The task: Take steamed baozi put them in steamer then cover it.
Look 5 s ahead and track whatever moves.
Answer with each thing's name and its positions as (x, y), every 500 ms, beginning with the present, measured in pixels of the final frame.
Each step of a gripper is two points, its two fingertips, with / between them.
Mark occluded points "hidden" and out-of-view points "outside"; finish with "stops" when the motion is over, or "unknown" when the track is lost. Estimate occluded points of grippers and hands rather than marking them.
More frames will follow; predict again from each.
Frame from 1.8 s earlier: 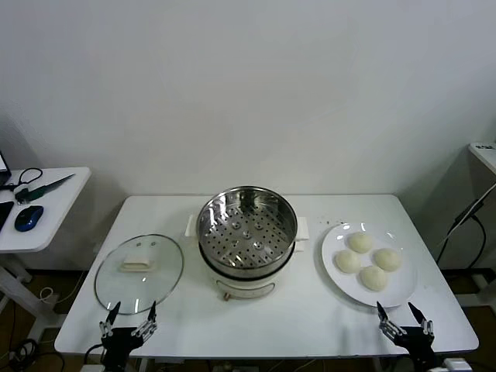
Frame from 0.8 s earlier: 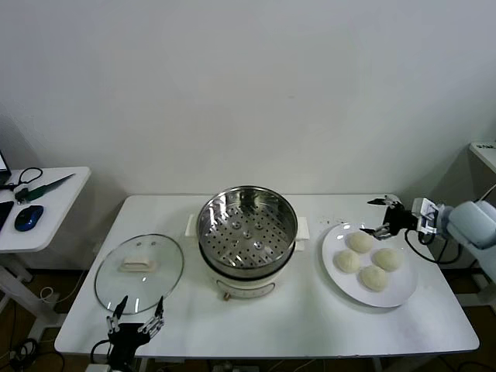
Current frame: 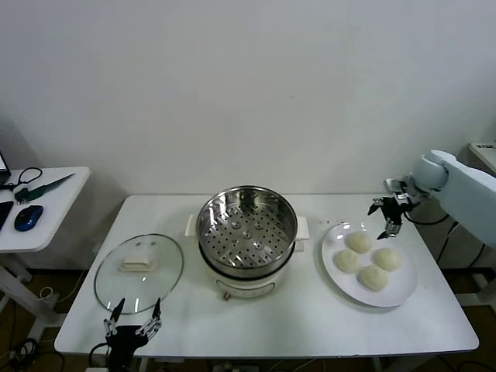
white baozi: (360, 242) (360, 242) (349, 222) (338, 202) (303, 188) (263, 200) (251, 211) (247, 212) stops
robot's right gripper: (369, 219)/(377, 244) (362, 228)/(369, 251) (360, 234)/(364, 252) (347, 205)/(354, 222) (276, 176)/(293, 190) (249, 204)/(269, 210) (241, 207)/(260, 212) (236, 203)/(262, 211) (290, 172)/(312, 193) (346, 214)/(356, 241) (352, 242)/(358, 268)

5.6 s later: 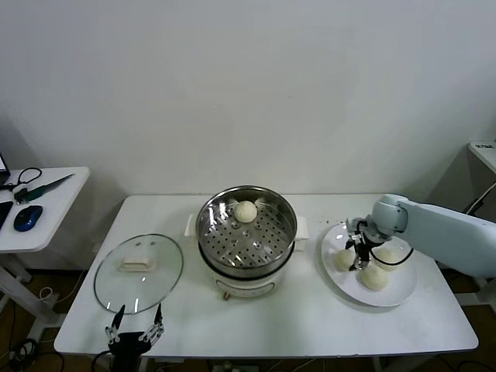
white baozi: (346, 260) (339, 232) (291, 207) (240, 202) (226, 223) (221, 232) stops
white baozi: (374, 277) (374, 277) (374, 277) (374, 277) (374, 277) (374, 277) (374, 277) (373, 277) (373, 277) (373, 277) (362, 254)
robot's right gripper: (348, 251)/(351, 270) (343, 225)/(346, 244) (276, 177)/(279, 198) (232, 205)/(234, 227) (225, 221)/(226, 242) (226, 215)/(228, 243) (295, 197)/(303, 224) (364, 233)/(372, 261) (374, 258)/(383, 286) (372, 264)/(378, 289) (363, 251)/(370, 272)

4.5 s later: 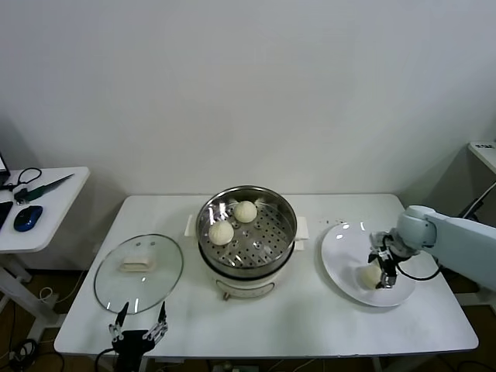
white baozi: (373, 277) (362, 254) (315, 225) (257, 224) (249, 251) (245, 255) stops
white baozi: hidden (387, 259) (387, 259) (387, 259) (387, 259) (387, 259) (387, 259) (387, 259) (387, 259) (385, 259) (381, 249)
robot's left gripper: (129, 302)/(164, 300) (129, 302)/(164, 301) (128, 301)/(164, 300) (125, 301)/(161, 300) (124, 303)/(160, 301) (123, 303)/(159, 302) (121, 301)/(157, 299) (121, 300)/(157, 299) (121, 306)/(157, 304) stops
robot's right gripper: (372, 264)/(378, 289) (363, 251)/(370, 272) (294, 186)/(312, 204) (241, 228)/(267, 232) (236, 253)/(261, 253) (230, 254)/(261, 254) (286, 205)/(314, 220) (366, 214)/(382, 239) (389, 239)/(400, 265) (386, 246)/(394, 271) (387, 248)/(392, 267)

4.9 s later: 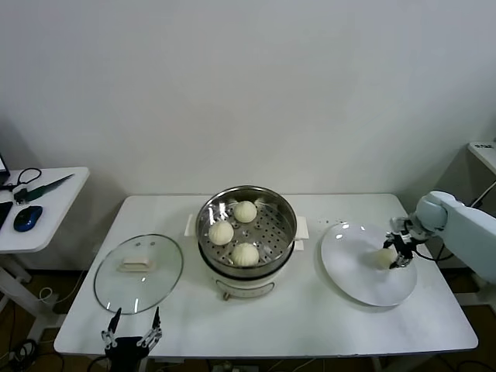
white baozi: (385, 258) (362, 215) (289, 193) (276, 219) (274, 232) stops
robot's left gripper: (121, 307)/(158, 306) (123, 304)/(160, 303) (121, 302)/(158, 301) (121, 302)/(158, 302) (121, 301)/(158, 300) (119, 299)/(155, 298) (117, 285)/(154, 285) (118, 268)/(154, 272) (105, 257)/(143, 264) (103, 256)/(128, 270) (115, 258)/(127, 274)
robot's right gripper: (387, 251)/(393, 270) (358, 205)/(363, 223) (288, 187)/(294, 207) (275, 213)/(281, 232) (275, 222)/(281, 243) (271, 199)/(278, 227) (294, 139)/(282, 167) (363, 147)/(338, 165) (387, 232)/(359, 240) (381, 283)/(352, 287) (380, 297)/(350, 300)

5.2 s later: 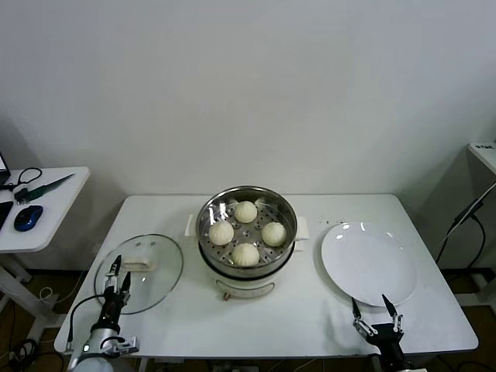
glass lid with white handle: (139, 274) (139, 274) (139, 274) (137, 275) (127, 249) (145, 223) (192, 219) (234, 222) (247, 225) stops
robot's left gripper: (120, 256)/(130, 271) (125, 247)/(133, 262) (130, 248)/(133, 257) (132, 254)/(132, 255) (118, 232)/(119, 233) (124, 194)/(125, 196) (179, 192)/(180, 194) (227, 197)/(228, 199) (242, 199)/(242, 201) (241, 201)/(241, 203) (242, 201)/(243, 206)
robot's right gripper: (381, 299)/(351, 302) (384, 304)/(353, 305) (383, 302)/(352, 304) (384, 299)/(353, 300) (382, 298)/(351, 300) (380, 296)/(348, 299) (379, 292)/(348, 295) stops

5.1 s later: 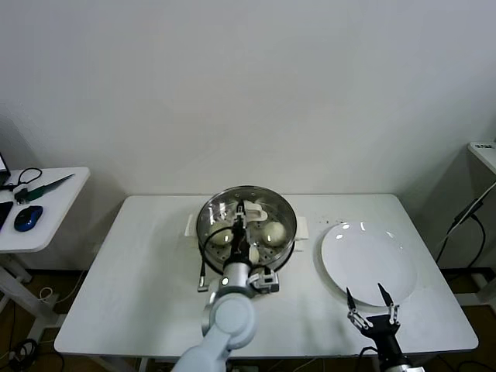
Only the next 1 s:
robot's left gripper: (242, 201)/(243, 208) (220, 203)/(234, 223) (142, 227)/(177, 238)
robot's right gripper: (378, 289)/(346, 293) (375, 285)/(344, 289) (381, 281)/(349, 283)

